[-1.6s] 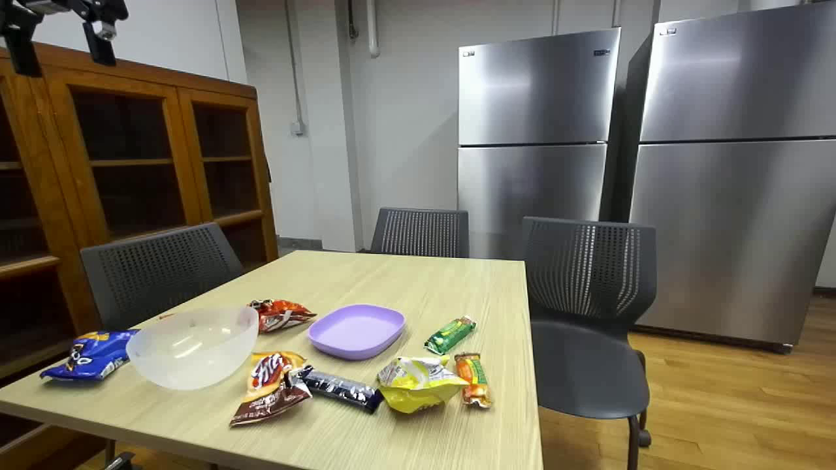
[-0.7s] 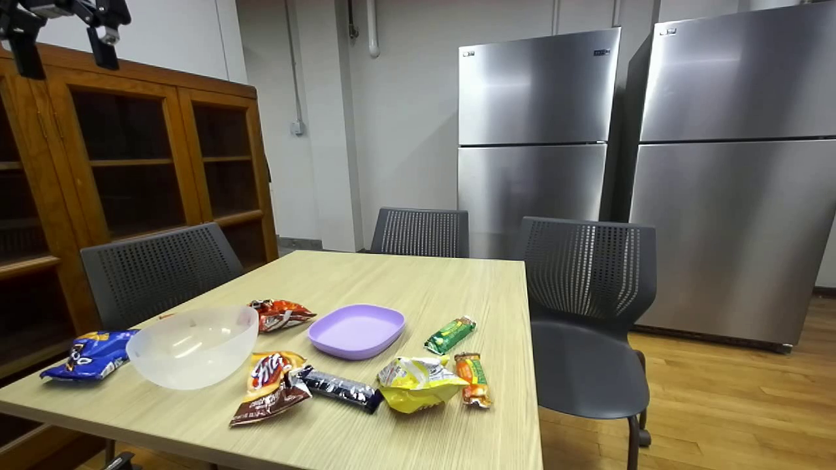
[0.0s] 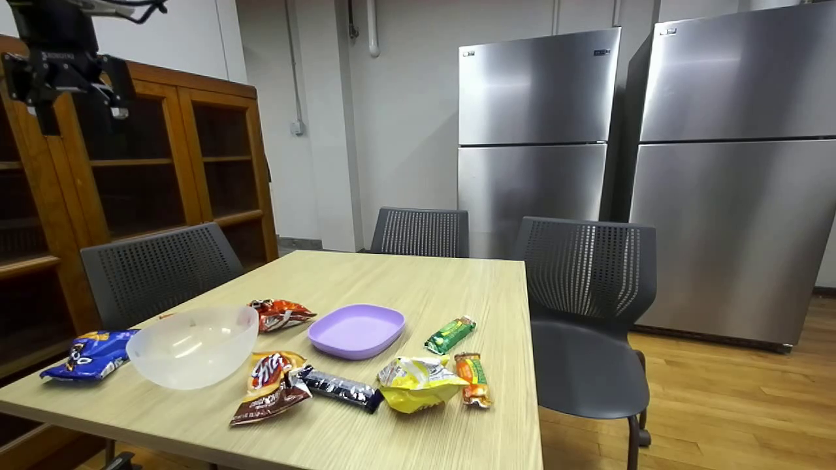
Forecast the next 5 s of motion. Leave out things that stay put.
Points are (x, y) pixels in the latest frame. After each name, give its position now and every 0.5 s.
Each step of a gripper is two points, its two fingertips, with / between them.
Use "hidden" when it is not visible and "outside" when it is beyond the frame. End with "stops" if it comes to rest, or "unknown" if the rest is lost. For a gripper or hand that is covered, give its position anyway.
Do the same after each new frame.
gripper: (121, 135)/(58, 134) (112, 183)/(49, 180) (112, 213)/(49, 212) (112, 213)/(50, 212) (88, 262)/(24, 262) (97, 311)/(38, 313) (100, 339)/(44, 343) (103, 346)/(49, 351) (107, 347)/(55, 351) (92, 361)/(65, 363) (81, 358)/(80, 358)

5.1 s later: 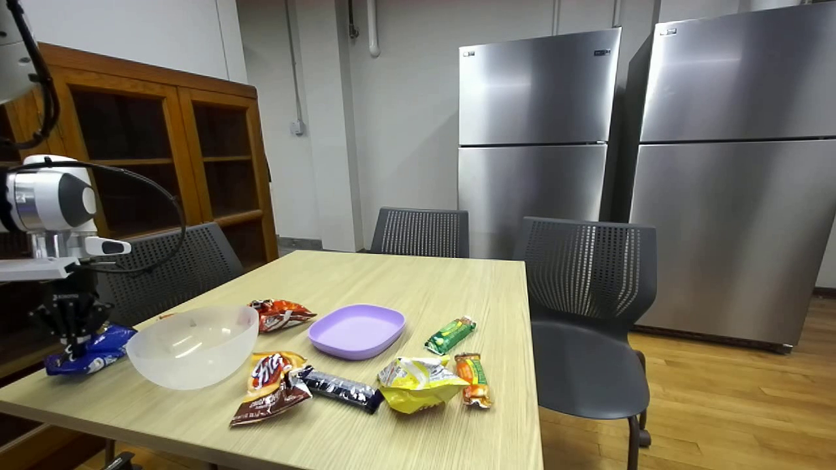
blue chip bag: (91, 351) (101, 314) (114, 281) (148, 282) (156, 308) (167, 316) (176, 336) (180, 347) stops
gripper: (82, 353)/(81, 354) (81, 316)/(80, 317) (105, 281)/(104, 282) (139, 285)/(138, 285) (143, 312)/(142, 312) (155, 321)/(154, 321) (163, 320)/(149, 319) (168, 298)/(128, 297) (163, 288)/(118, 287) (162, 288)/(125, 284) (170, 280)/(143, 273)

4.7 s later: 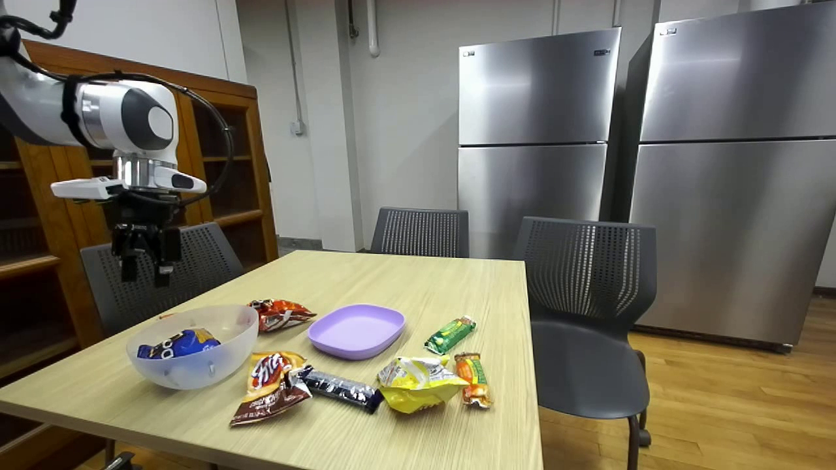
yellow granola bar: (187, 317) (187, 317) (187, 317) (187, 317) (187, 317) (187, 317) (187, 317) (187, 317) (185, 312) (182, 305) (178, 297)
gripper: (165, 286)/(132, 281) (170, 277)/(145, 270) (166, 282)/(149, 273) (167, 294)/(157, 283) (176, 305)/(169, 294) (180, 315)/(175, 304) (182, 319)/(179, 307) (183, 324)/(181, 313) (183, 327)/(182, 318) (183, 326)/(182, 321) (175, 309)/(174, 305)

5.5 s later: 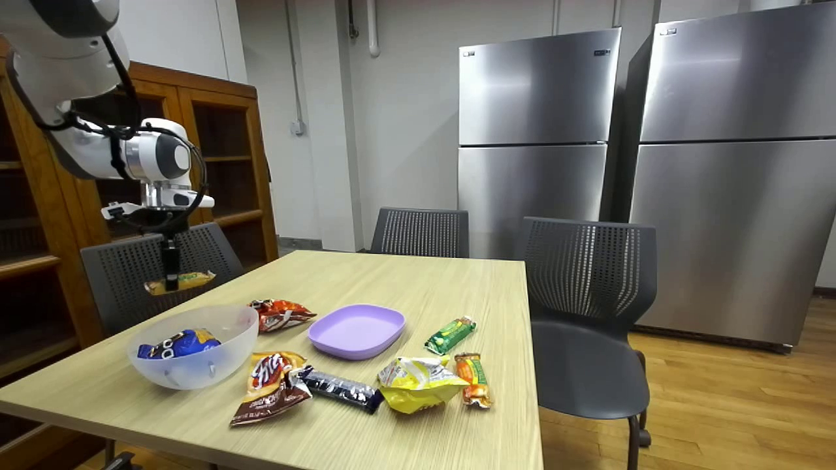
yellow granola bar: (179, 282) (200, 281) (221, 281) (235, 280) (254, 280) (294, 282) (325, 291) (341, 305) (350, 311) (355, 315) (351, 319)
gripper: (175, 289)/(173, 286) (197, 288)/(193, 285) (219, 288)/(214, 285) (224, 287)/(220, 284) (251, 287)/(244, 284) (294, 289)/(284, 287) (327, 299)/(316, 297) (342, 316)/(330, 313) (352, 325)/(340, 322) (354, 322)/(342, 319) (349, 313)/(329, 309)

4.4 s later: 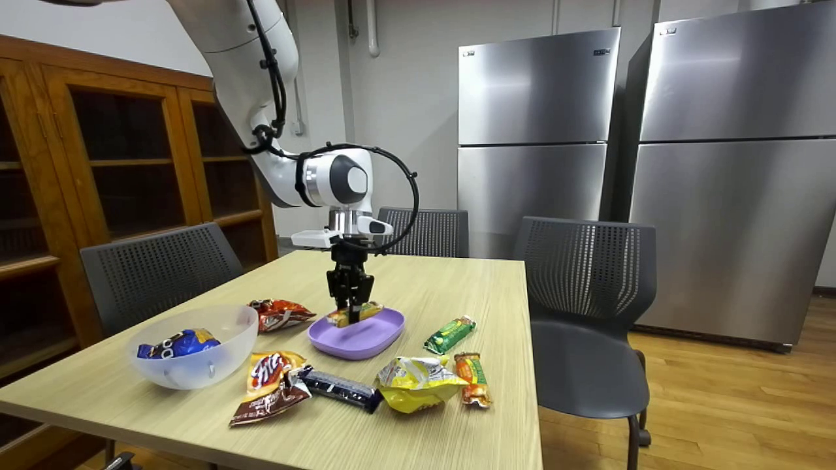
gripper: (355, 323)/(343, 320) (348, 318)/(331, 314) (345, 291)/(317, 286) (316, 295)/(290, 286) (304, 313)/(280, 300) (297, 320)/(275, 306) (298, 321)/(276, 307) (302, 320)/(280, 304) (294, 324)/(275, 309) (287, 325)/(280, 319) (283, 319)/(283, 319)

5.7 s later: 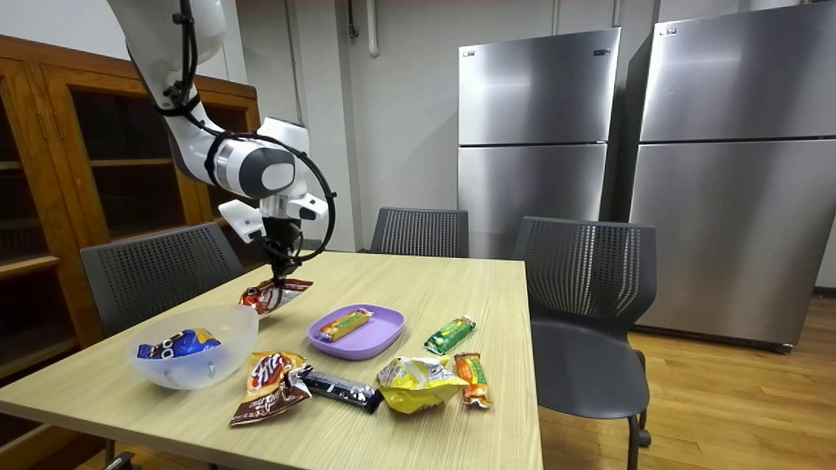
red chip bag: (273, 296) (257, 285) (242, 273) (223, 271) (199, 288) (180, 305) (186, 315) stops
gripper: (280, 286)/(280, 286) (273, 257)/(273, 257) (259, 251)/(259, 251) (230, 250)/(229, 250) (200, 263)/(200, 263) (192, 288)/(192, 288) (197, 300)/(197, 300) (205, 302)/(194, 297) (216, 294)/(188, 282) (227, 278)/(198, 264) (257, 271)/(231, 256)

